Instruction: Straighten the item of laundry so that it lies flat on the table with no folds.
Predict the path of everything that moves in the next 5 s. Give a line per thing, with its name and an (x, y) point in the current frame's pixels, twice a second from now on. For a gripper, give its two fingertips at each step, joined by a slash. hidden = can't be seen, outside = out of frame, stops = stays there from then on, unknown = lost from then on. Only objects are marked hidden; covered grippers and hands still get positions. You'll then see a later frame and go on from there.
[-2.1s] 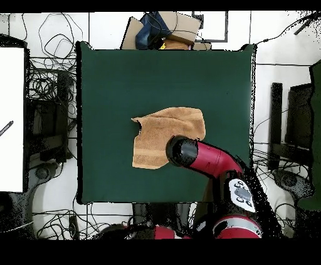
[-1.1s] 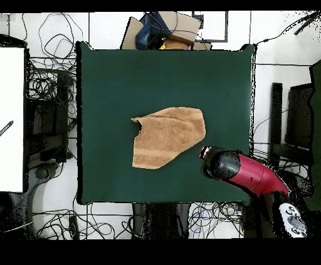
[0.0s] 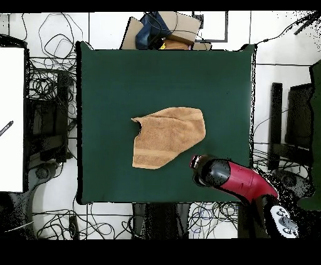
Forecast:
gripper: (203, 164)/(203, 164) (202, 163)/(202, 163) (198, 159)/(198, 159) (196, 155)/(196, 155) (195, 147)/(195, 147) (195, 142)/(195, 142) (193, 142)/(193, 142) (188, 141)/(188, 141) (184, 139)/(184, 139) (185, 141)/(185, 141) (183, 143)/(183, 143)

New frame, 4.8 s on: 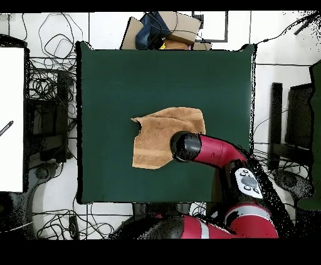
gripper: (184, 142)/(184, 142) (182, 146)/(182, 146) (181, 147)/(181, 147) (184, 146)/(184, 146) (191, 149)/(191, 149) (189, 149)/(189, 149) (185, 148)/(185, 148) (184, 145)/(184, 145) (187, 142)/(187, 142) (189, 142)/(189, 142) (191, 143)/(191, 143)

